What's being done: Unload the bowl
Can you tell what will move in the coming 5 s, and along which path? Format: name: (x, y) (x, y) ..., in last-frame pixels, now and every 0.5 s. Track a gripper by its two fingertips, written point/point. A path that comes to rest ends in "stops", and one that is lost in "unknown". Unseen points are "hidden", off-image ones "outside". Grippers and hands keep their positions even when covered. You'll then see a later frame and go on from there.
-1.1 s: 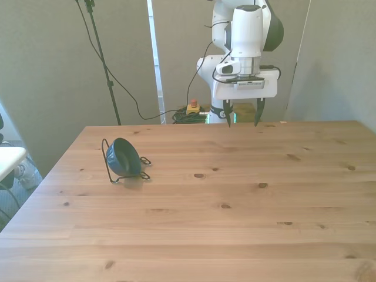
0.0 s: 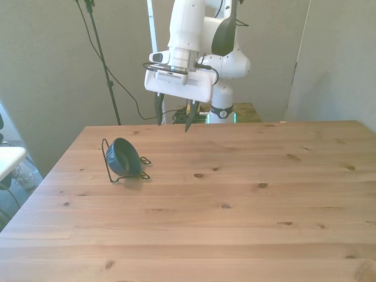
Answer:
blue bowl: (123, 157) (123, 157) (123, 157) (123, 157) (123, 157) (123, 157) (124, 157) (125, 157) (131, 153) (147, 152) (192, 179)
gripper: (162, 123)/(186, 129) (132, 130)/(152, 142) (122, 128)/(140, 142) (114, 130)/(130, 145) (107, 133)/(123, 148) (101, 133)/(116, 149) (106, 137)/(116, 147) (111, 140)/(115, 144) (114, 140)/(114, 140) (130, 133)/(130, 133) (183, 169)/(183, 169)

